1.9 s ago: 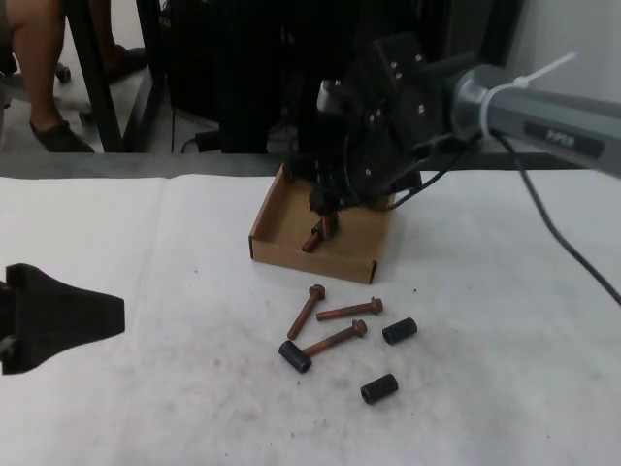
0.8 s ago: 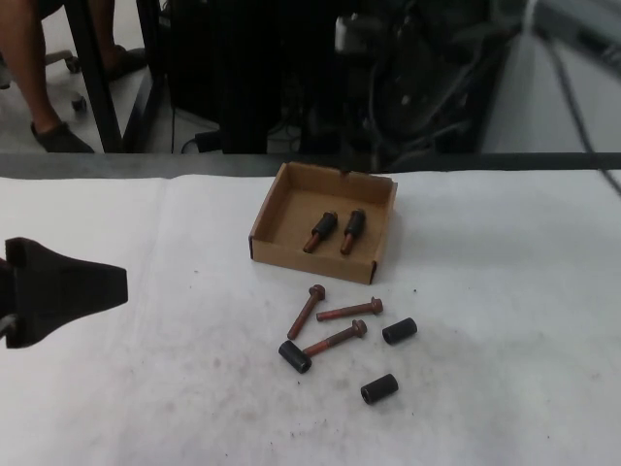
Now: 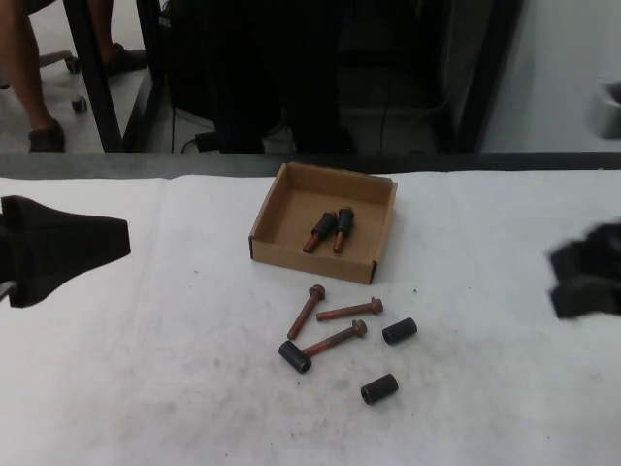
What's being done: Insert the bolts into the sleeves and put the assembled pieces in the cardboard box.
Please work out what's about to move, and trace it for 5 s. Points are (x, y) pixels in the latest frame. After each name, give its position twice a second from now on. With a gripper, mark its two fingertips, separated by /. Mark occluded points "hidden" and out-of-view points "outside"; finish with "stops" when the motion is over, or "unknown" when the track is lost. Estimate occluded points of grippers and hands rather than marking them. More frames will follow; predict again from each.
black sleeve: (379, 389) (379, 389) (379, 389) (379, 389) (379, 389) (380, 390) (381, 391) (381, 392) (403, 357) (430, 313) (470, 283)
left gripper: (128, 234)/(128, 240) (128, 234)/(128, 240) (128, 234)/(128, 240) (128, 233)/(128, 239) (128, 233)/(128, 239) (128, 233)/(128, 239) (128, 233)/(128, 239) (128, 233)/(128, 239) (164, 243)/(164, 250) (209, 256)/(209, 264) (246, 255)/(258, 273)
right gripper: (553, 262)/(556, 303) (559, 264)/(552, 322) (431, 290)/(467, 326) (374, 347)/(400, 379) (358, 376)/(379, 406) (361, 382)/(379, 409) (366, 383)/(382, 406) (371, 384)/(384, 403) (392, 345)/(398, 360) (418, 296)/(416, 307) (454, 265)/(450, 273)

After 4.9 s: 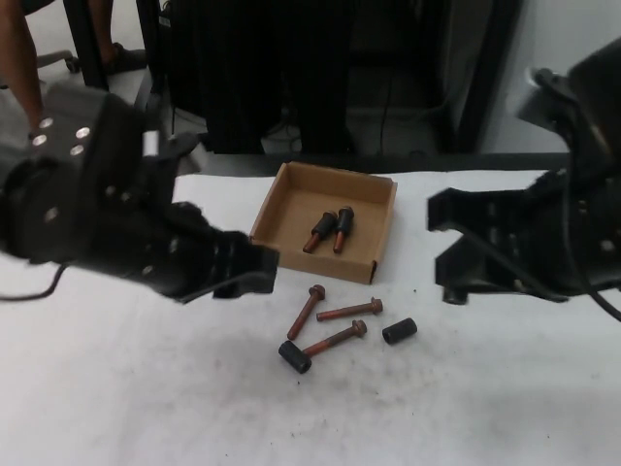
rusty bolt: (307, 311) (307, 311) (307, 311) (299, 309) (292, 307) (304, 257) (307, 196) (288, 138) (270, 80) (272, 87) (271, 105)
black sleeve: (458, 283) (518, 283) (522, 279) (522, 279) (522, 279) (522, 279) (479, 271) (370, 253) (262, 234) (251, 200) (255, 211)
left gripper: (235, 250)/(244, 268) (289, 275)/(318, 291) (296, 295)/(320, 308) (294, 296)/(312, 306) (292, 296)/(304, 305) (304, 244)/(316, 251) (310, 179)/(319, 185) (300, 115)/(303, 120) (289, 50)/(286, 55) (293, 56)/(290, 62) (292, 79)/(288, 84)
right gripper: (442, 264)/(438, 273) (503, 267)/(498, 273) (506, 263)/(502, 269) (506, 263)/(502, 269) (506, 263)/(502, 269) (505, 264)/(501, 270) (462, 258)/(458, 264) (355, 240)/(351, 246) (247, 222)/(244, 228) (236, 187)/(233, 193) (241, 198)/(237, 206)

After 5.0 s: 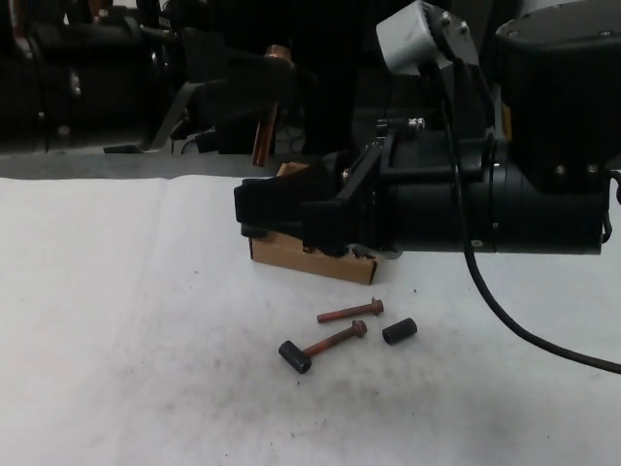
rusty bolt: (271, 105) (271, 105) (275, 105) (279, 105) (280, 104) (281, 108) (283, 136) (283, 165) (292, 194) (325, 182) (315, 194)
black sleeve: (255, 211) (269, 199) (269, 195) (269, 191) (269, 188) (279, 179) (281, 182) (282, 183) (292, 180) (325, 171) (315, 184)
left gripper: (292, 79)/(288, 84) (292, 79)/(288, 84) (296, 78)/(292, 83) (300, 78)/(296, 83) (301, 77)/(297, 82) (298, 79)/(294, 84) (300, 108)/(296, 113) (305, 130)/(301, 136) (294, 116)/(283, 127) (172, 78)/(151, 85) (87, 119)/(82, 124)
right gripper: (241, 198)/(237, 206) (254, 188)/(250, 194) (254, 185)/(250, 190) (254, 181)/(250, 186) (254, 178)/(250, 183) (265, 169)/(261, 175) (267, 172)/(263, 177) (267, 173)/(263, 179) (278, 170)/(274, 175) (317, 161)/(310, 165) (318, 177)/(305, 180)

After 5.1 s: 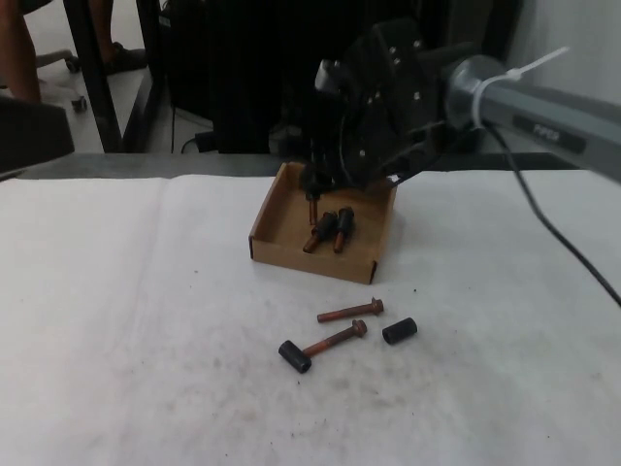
rusty bolt: (312, 196) (304, 224) (293, 224) (301, 224) stops
black sleeve: (312, 186) (304, 215) (292, 217) (301, 217) stops
black sleeve: (400, 331) (400, 331) (400, 331) (400, 331) (400, 331) (400, 331) (400, 331) (396, 328) (391, 322) stops
left gripper: (70, 127)/(68, 132) (65, 128)/(63, 133) (68, 134)/(66, 138) (97, 161)/(96, 166) (110, 175)/(109, 180) (152, 199)/(151, 204) (193, 222)/(192, 227) (193, 222)/(192, 227) (193, 221)/(192, 226) (194, 217)/(193, 222) (195, 213)/(194, 218)
right gripper: (318, 181)/(304, 183) (333, 189)/(306, 189) (362, 197)/(330, 200) (419, 224)/(400, 245) (488, 319)/(485, 355) (457, 344)/(467, 370) (381, 324)/(410, 350) (378, 303)/(397, 336) (371, 302)/(389, 332) (373, 303)/(390, 331) (376, 305)/(391, 330)

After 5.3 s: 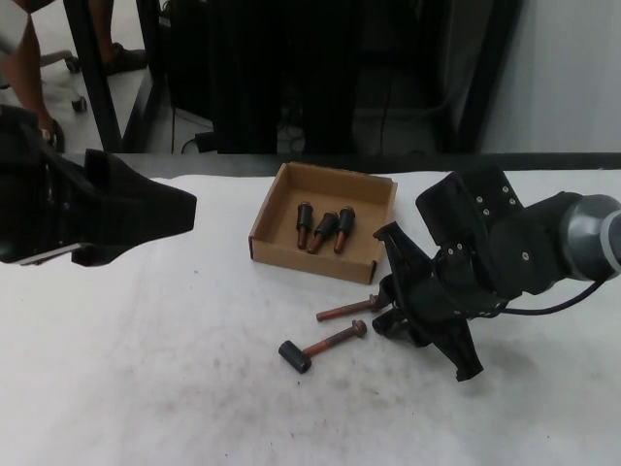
rusty bolt: (336, 339) (335, 340) (334, 341) (334, 340) (335, 340) (335, 340) (335, 340) (335, 340) (335, 340) (341, 329) (370, 267)
black sleeve: (389, 320) (386, 323) (408, 318) (530, 279) (604, 256) hidden hidden hidden hidden hidden (619, 301)
black sleeve: (295, 356) (294, 357) (294, 357) (294, 357) (294, 357) (294, 357) (294, 357) (294, 357) (294, 357) (292, 358) (282, 364)
left gripper: (195, 211)/(194, 216) (191, 203)/(190, 208) (204, 208)/(204, 215) (288, 262)/(295, 281) (343, 298)/(352, 323) (356, 307)/(360, 330) (353, 312)/(361, 332) (349, 318)/(360, 336) (347, 326)/(354, 342) (351, 318)/(357, 329) (377, 254)/(385, 263)
right gripper: (377, 306)/(392, 329) (377, 309)/(388, 335) (401, 305)/(407, 330) (519, 270)/(518, 286) (590, 249)/(585, 259) outside outside outside outside outside (617, 305)/(613, 316)

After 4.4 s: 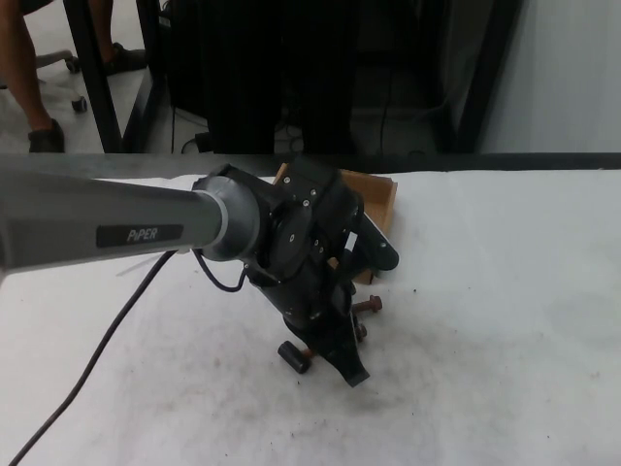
rusty bolt: (336, 342) (364, 280) (361, 201) (319, 125) (303, 106) (302, 106) (302, 106) (300, 104) (302, 125) (306, 145) (313, 155)
black sleeve: hidden hidden (572, 287) (428, 262) (315, 245) (303, 220) (291, 195) (291, 176) (298, 170) (305, 167) (312, 163)
black sleeve: (294, 357) (284, 363) (278, 366) stops
left gripper: (346, 331)/(351, 342) (372, 267)/(380, 276) (371, 186)/(376, 194) (337, 109)/(334, 115) (321, 88)/(318, 94) (321, 88)/(318, 94) (321, 87)/(318, 93) (319, 85)/(316, 91) (319, 107)/(316, 113) (285, 108)/(279, 116) (227, 88)/(217, 98)
right gripper: outside outside (567, 291)/(562, 301) (419, 264)/(414, 273) (306, 247)/(301, 254) (293, 222)/(288, 230) (279, 198)/(275, 205) (279, 179)/(275, 185) (285, 171)/(281, 178) (294, 169)/(289, 176) (303, 164)/(298, 170)

